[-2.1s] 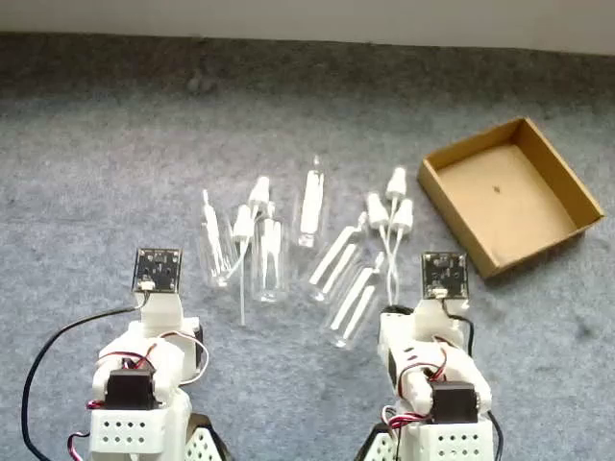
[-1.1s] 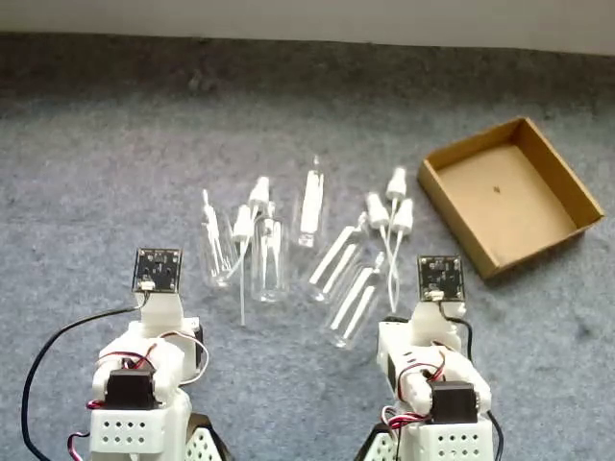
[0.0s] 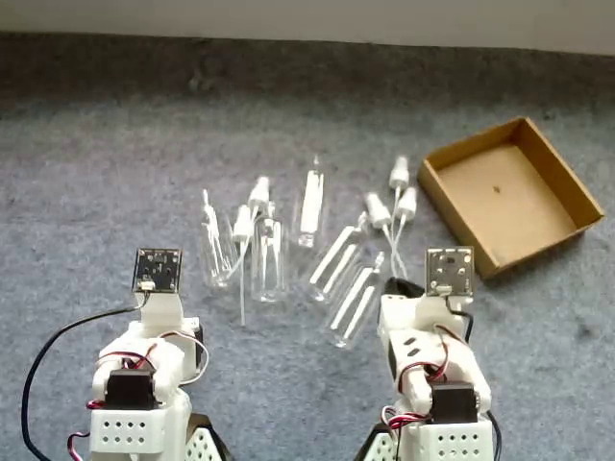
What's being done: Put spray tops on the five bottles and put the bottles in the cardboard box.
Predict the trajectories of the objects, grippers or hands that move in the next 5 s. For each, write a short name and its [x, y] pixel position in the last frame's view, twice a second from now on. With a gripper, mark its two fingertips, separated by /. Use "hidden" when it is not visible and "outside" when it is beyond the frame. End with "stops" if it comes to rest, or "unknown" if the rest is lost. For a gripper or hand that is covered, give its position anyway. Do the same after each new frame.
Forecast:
clear plastic bottle: [354, 303] [354, 303] [354, 303] [354, 303] [354, 303] [354, 303] [354, 303] [354, 305] [357, 313] [364, 322] [372, 324]
white spray top with tube: [403, 222] [416, 217] [420, 222] [420, 222] [420, 222] hidden hidden hidden hidden hidden hidden
right gripper: [388, 280]/[395, 279] [420, 258]/[427, 258] [455, 266]/[462, 268] [465, 281]/[473, 282] [439, 286]/[457, 284] [392, 299]/[420, 292] [357, 298]/[391, 291] [348, 280]/[385, 285] [347, 286]/[384, 300] [352, 301]/[389, 315] [357, 304]/[395, 316]

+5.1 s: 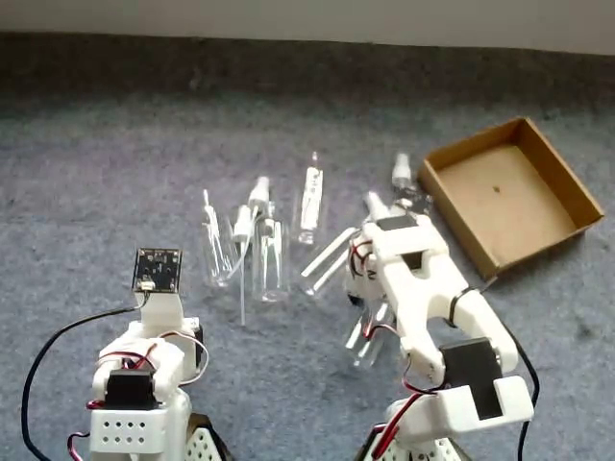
clear plastic bottle: [374, 325] [395, 313] hidden [395, 323] [390, 323] [386, 323] [385, 323] [385, 323] [385, 323] [383, 322] [381, 320]
right gripper: [357, 304]/[396, 316] [374, 294]/[415, 295] [376, 305]/[418, 295] [374, 320]/[412, 301] [369, 330]/[405, 305] [367, 337]/[402, 310] [367, 341]/[402, 314] [367, 341]/[402, 314] [367, 341]/[402, 314] [364, 328]/[400, 302] [360, 316]/[399, 292]

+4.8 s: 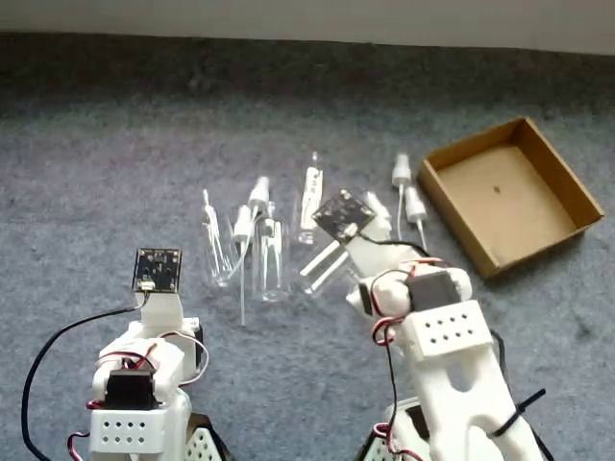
clear plastic bottle: [381, 320] [381, 320] [381, 320] [381, 320] [379, 319] [375, 319] [371, 319] [371, 315] [371, 301] [377, 279] [388, 289]
right gripper: [359, 308]/[398, 284] [361, 327]/[400, 303] [365, 324]/[404, 299] [365, 324]/[403, 298] [356, 324]/[395, 297] [350, 329]/[389, 300] [351, 337]/[386, 306] [352, 335]/[387, 304] [353, 323]/[388, 293] [353, 291]/[396, 266] [358, 289]/[403, 269]

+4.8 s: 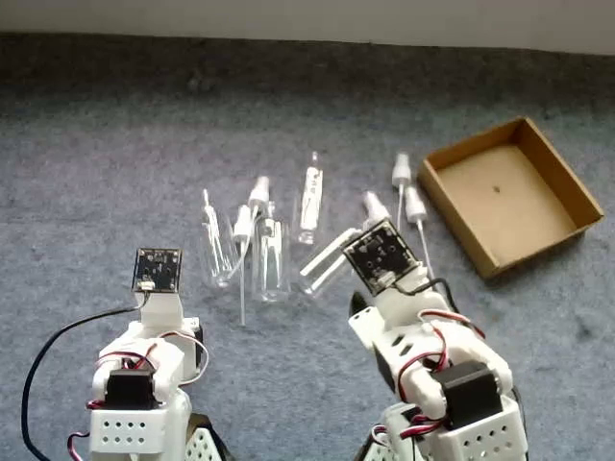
clear plastic bottle: [386, 291] [391, 285] [391, 276] [389, 271] stops
left gripper: [165, 325]/[173, 325] [165, 325]/[173, 325] [165, 325]/[173, 325] [164, 325]/[172, 325] [137, 315]/[145, 314] [98, 296]/[106, 294] [74, 282]/[82, 282] [119, 259]/[130, 262] [165, 235]/[179, 242] [210, 212]/[233, 222] [238, 200]/[272, 209]
right gripper: [356, 292]/[401, 270] [362, 284]/[407, 267] [366, 275]/[411, 263] [366, 271]/[412, 263] [364, 271]/[411, 266] [362, 266]/[410, 263] stops

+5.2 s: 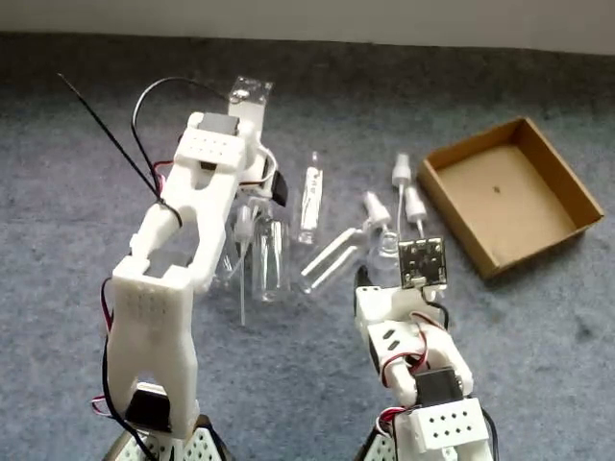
clear plastic bottle: [386, 269] [386, 269] [386, 269] [386, 269] [386, 269] [386, 269] [386, 269] [386, 269] [388, 264] [391, 252] [395, 237]
white spray top with tube: [253, 211] [246, 211] [247, 211] [249, 210] [250, 211] [249, 211] [252, 215] [253, 203] [253, 167] [253, 116] [254, 98]
left gripper: [244, 198]/[282, 206] [244, 205]/[268, 210] [246, 193]/[269, 198] [249, 179]/[280, 186] [248, 186]/[284, 195] [246, 191]/[268, 197] [248, 205]/[273, 212] [249, 193]/[269, 200] [248, 158]/[271, 164] [246, 105]/[274, 108] [241, 85]/[276, 90]
right gripper: [362, 266]/[410, 263] [362, 266]/[410, 263] [362, 266]/[410, 263] [362, 266]/[410, 263] [362, 266]/[410, 263] [362, 266]/[410, 263] [362, 266]/[410, 263] [362, 266]/[410, 263] [363, 259]/[412, 256] [365, 240]/[417, 240] [365, 221]/[423, 220]

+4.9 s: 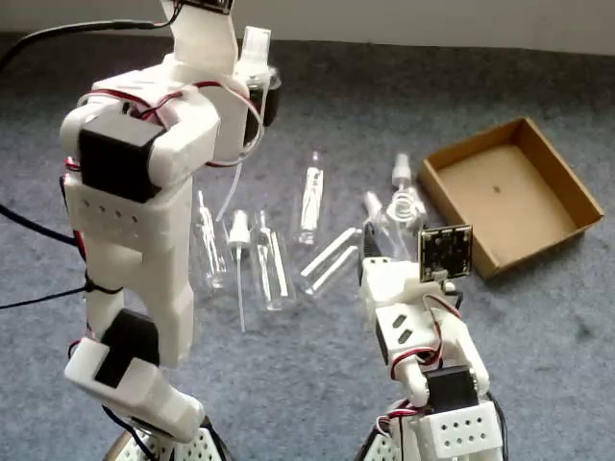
clear plastic bottle: [396, 238] [389, 232] [376, 250] [364, 250] [344, 257] stops
white spray top with tube: [251, 86] [266, 144] [283, 119] [320, 124] [333, 130] [332, 147] [341, 173] [346, 203] [343, 214] stops
left gripper: [240, 73]/[274, 75] [246, 134]/[285, 148] [269, 106]/[311, 119] [302, 109]/[348, 124] [316, 115]/[365, 133] [313, 133]/[363, 151] [325, 159]/[368, 178] [333, 190]/[368, 208] [331, 202]/[363, 220] [326, 203]/[358, 221] [326, 205]/[358, 223]
right gripper: [368, 222]/[424, 223] [354, 215]/[419, 208] [345, 235]/[403, 230] [335, 232]/[389, 225] [313, 247]/[368, 230] stops

